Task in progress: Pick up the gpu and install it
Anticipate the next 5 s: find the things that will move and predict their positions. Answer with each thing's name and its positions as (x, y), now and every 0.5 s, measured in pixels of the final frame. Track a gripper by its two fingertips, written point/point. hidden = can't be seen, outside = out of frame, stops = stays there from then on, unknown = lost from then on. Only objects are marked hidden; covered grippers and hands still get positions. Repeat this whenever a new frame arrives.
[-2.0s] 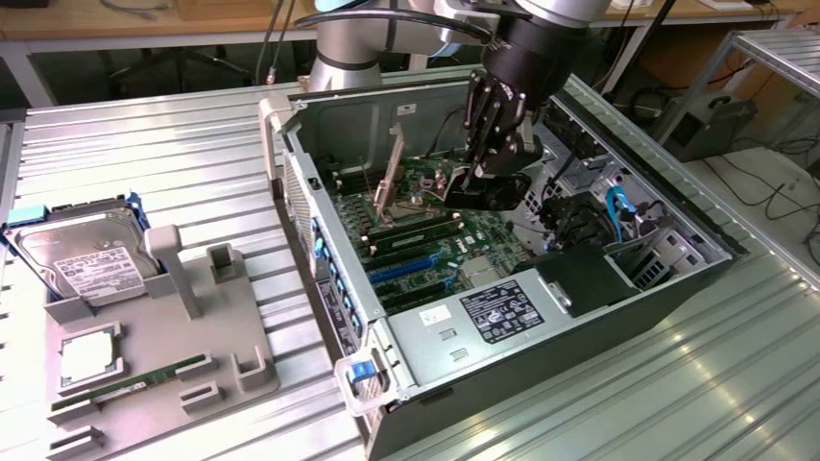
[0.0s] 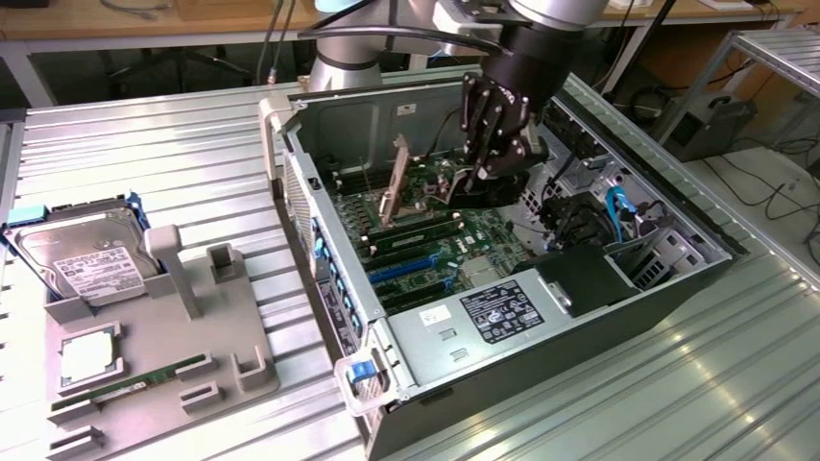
graphics card with metal bracket: (456, 184) (448, 183) (441, 184) (437, 189) (437, 200) (436, 209) (429, 213) (423, 218) (420, 222) (416, 224) (414, 230)
gripper: (469, 178)/(475, 188) (460, 177)/(466, 187) (450, 177)/(455, 187) (447, 182)/(452, 192) (451, 193)/(457, 203) (449, 200)/(455, 210) (441, 204)/(447, 215) (433, 208)/(439, 219) (429, 211)/(435, 222) (426, 217)/(432, 227) (423, 222)/(429, 232)

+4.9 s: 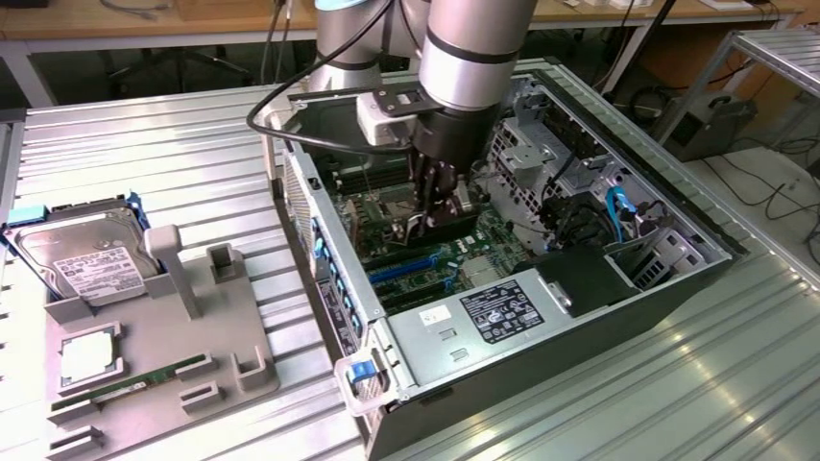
graphics card with metal bracket: (414, 229) (412, 233) (411, 237) (410, 239) (408, 242) (407, 245) (406, 247) stops
gripper: (424, 221)/(429, 232) (419, 225)/(425, 235) (420, 228)/(425, 239) (419, 232)/(425, 242) (418, 235)/(424, 245) (416, 237)/(422, 247) (414, 239)/(420, 249) (412, 242)/(418, 252) stops

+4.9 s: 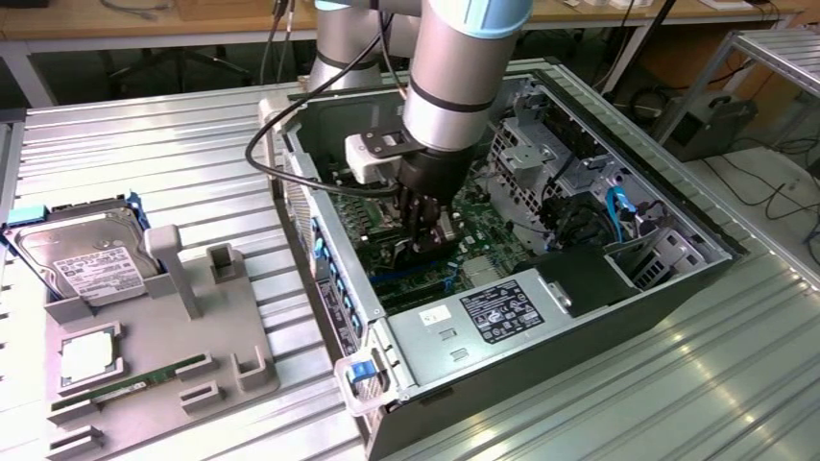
gripper: (408, 246)/(413, 256) (407, 247)/(413, 257) (405, 242)/(415, 260) (406, 236)/(417, 255) (408, 229)/(419, 248) (412, 234)/(415, 240) (413, 237)/(413, 237) (409, 236)/(409, 236) stops

